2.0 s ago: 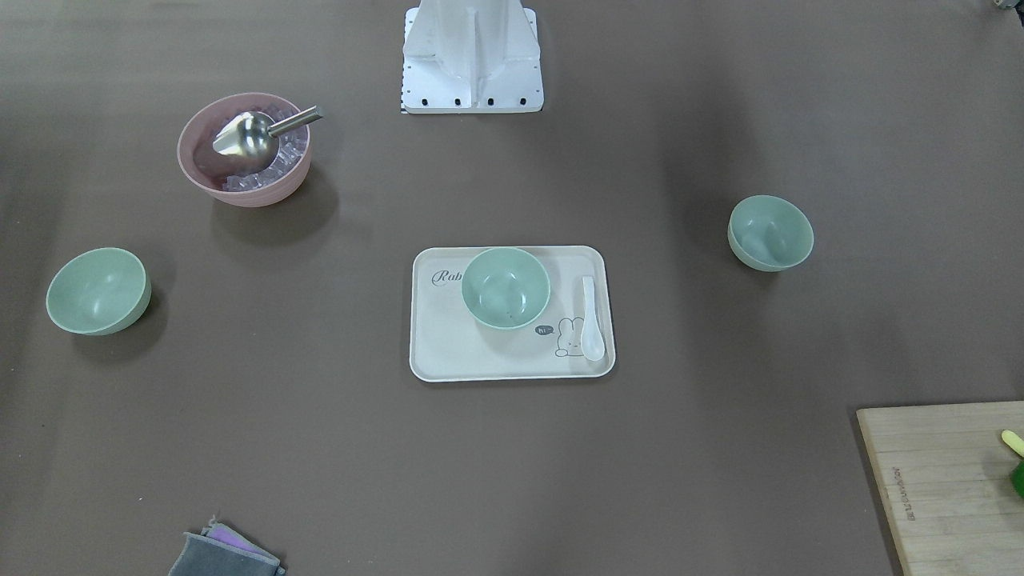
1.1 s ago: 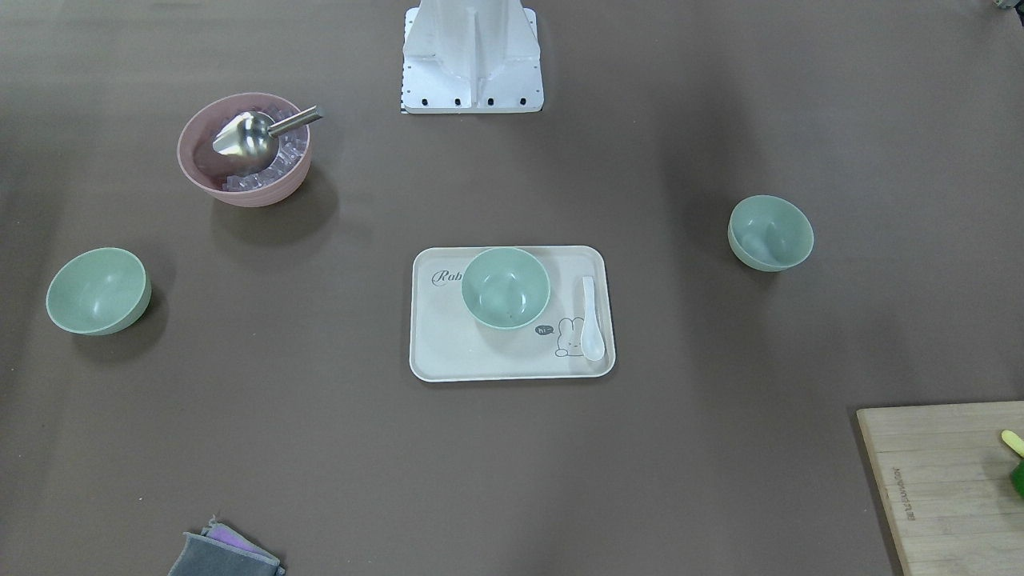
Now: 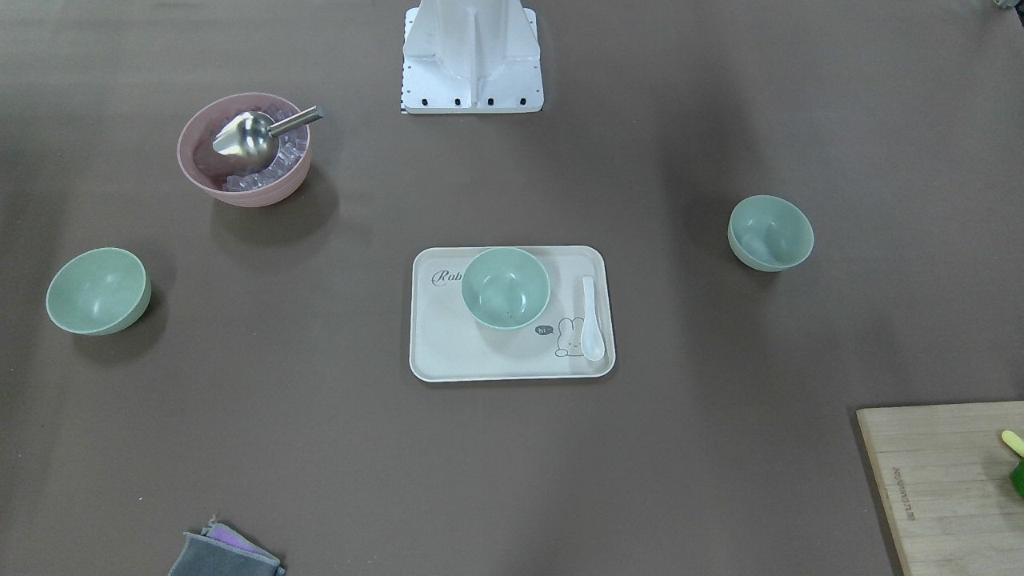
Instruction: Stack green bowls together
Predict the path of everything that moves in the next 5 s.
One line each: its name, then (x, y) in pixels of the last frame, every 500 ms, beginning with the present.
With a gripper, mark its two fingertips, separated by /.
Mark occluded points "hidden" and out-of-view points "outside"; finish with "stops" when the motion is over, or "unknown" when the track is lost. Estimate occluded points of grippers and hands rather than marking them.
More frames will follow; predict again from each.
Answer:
green bowl: (98, 291) (98, 291) (98, 291) (98, 291) (98, 291) (98, 291) (98, 291) (98, 293) (101, 297) (156, 311) (213, 324)
robot's left gripper: outside outside/(1022, 186) (1015, 207)/(959, 210) (966, 219)/(909, 222) (941, 225)/(883, 227) (919, 229)/(863, 232) (907, 231)/(852, 234) (902, 234)/(848, 237) (855, 232)/(805, 234) (835, 230)/(791, 230) (832, 231)/(792, 232)
robot's right gripper: outside outside outside (51, 301)/outside (60, 301)/outside (67, 301)/(12, 308) (67, 302)/(28, 307) (56, 303)/(48, 304) (62, 305)/(58, 305) (101, 322)/(98, 323) (172, 326)/(169, 327)

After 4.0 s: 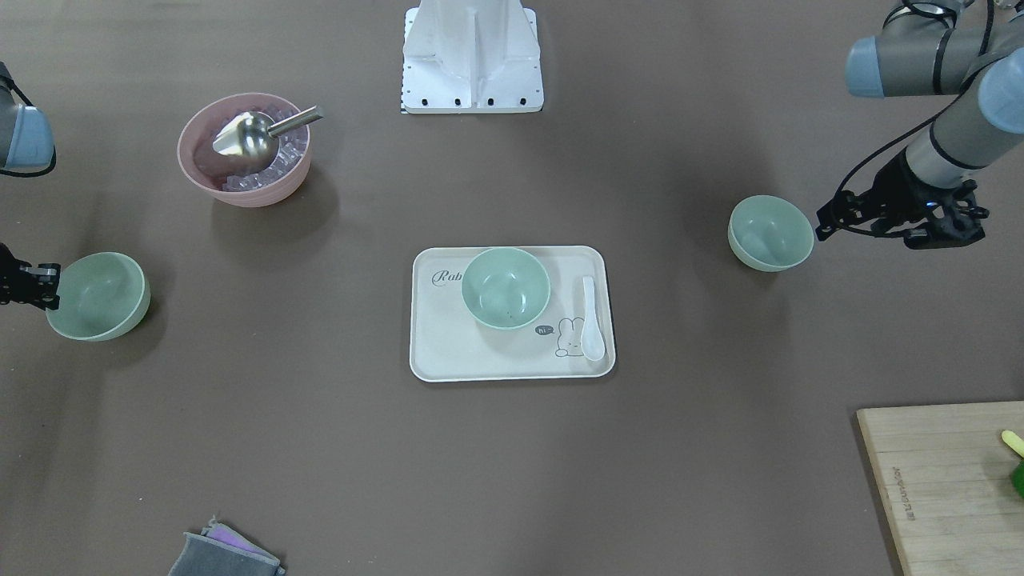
green bowl: (98, 296) (153, 311) (209, 325) (281, 310) (331, 300) (378, 290) (426, 279) (459, 278) (488, 280) (510, 282) (507, 284)
green bowl: (771, 234) (771, 234) (771, 234) (771, 234) (750, 231) (727, 228) (703, 225) (694, 221) (690, 217) stops
robot's left gripper: (857, 233)/(807, 234) (836, 230)/(791, 230) (832, 231)/(792, 232) (824, 233)/(792, 234) (809, 234)/(795, 234) (773, 235)/(771, 234) (738, 229)/(736, 229) (736, 222)/(734, 222) (725, 218)/(723, 218) stops
robot's right gripper: (60, 305)/(57, 305) (99, 321)/(95, 321) (168, 327)/(165, 328) (240, 312)/(236, 312) (281, 304)/(278, 304) (312, 297)/(308, 297) (375, 281)/(372, 281) (430, 270)/(427, 270) (457, 274)/(454, 274) (465, 279)/(463, 279) (469, 279)/(464, 279)

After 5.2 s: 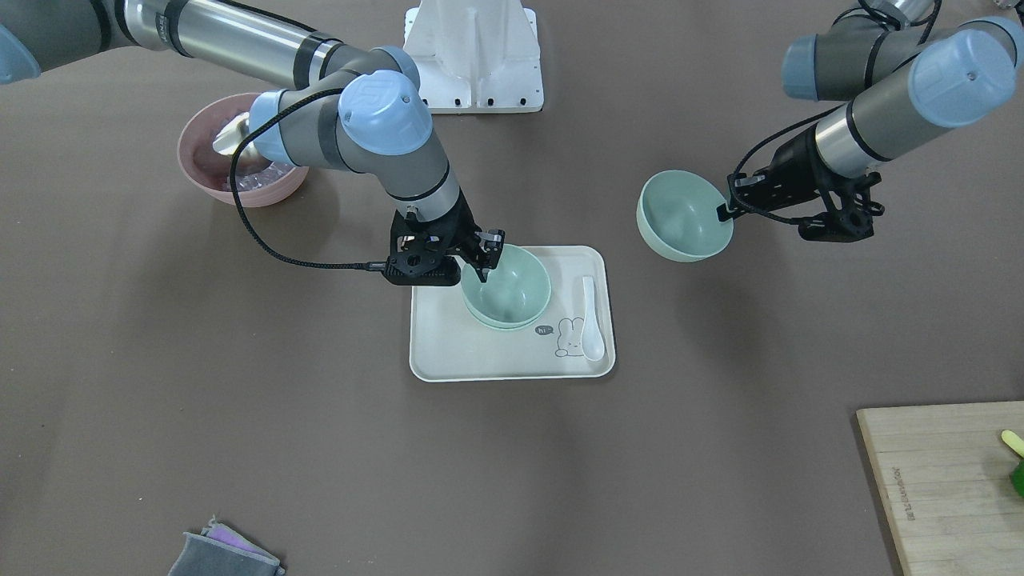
green bowl: (685, 216) (631, 229) (577, 243) (523, 256) (512, 258) (509, 261) (509, 269) (509, 277) stops
robot's left gripper: (721, 217)/(719, 217) (674, 227)/(672, 227) (600, 244)/(598, 245) (563, 252)/(560, 252) (554, 250)/(552, 250) (551, 261)/(548, 261) (548, 270)/(546, 270) (565, 267)/(534, 267) (635, 238)/(581, 237) (767, 206)/(709, 199) (944, 186)/(880, 174)
robot's right gripper: (483, 277)/(455, 277) (445, 281)/(385, 279) (321, 307)/(259, 306) (265, 318)/(202, 318) (249, 321)/(186, 322) (197, 323)/(132, 326) (141, 318)/(75, 324) (130, 317)/(64, 323) (91, 314)/(24, 321) outside outside

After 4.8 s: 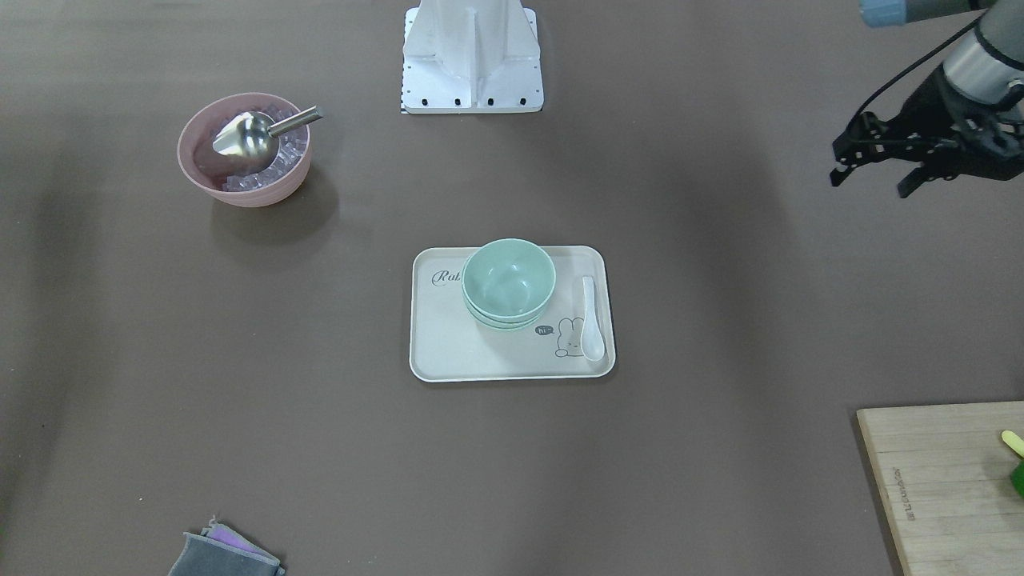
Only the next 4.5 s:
robot's left gripper: (893, 195)/(830, 184) (996, 171)/(932, 160) outside/(1006, 156) outside outside stops

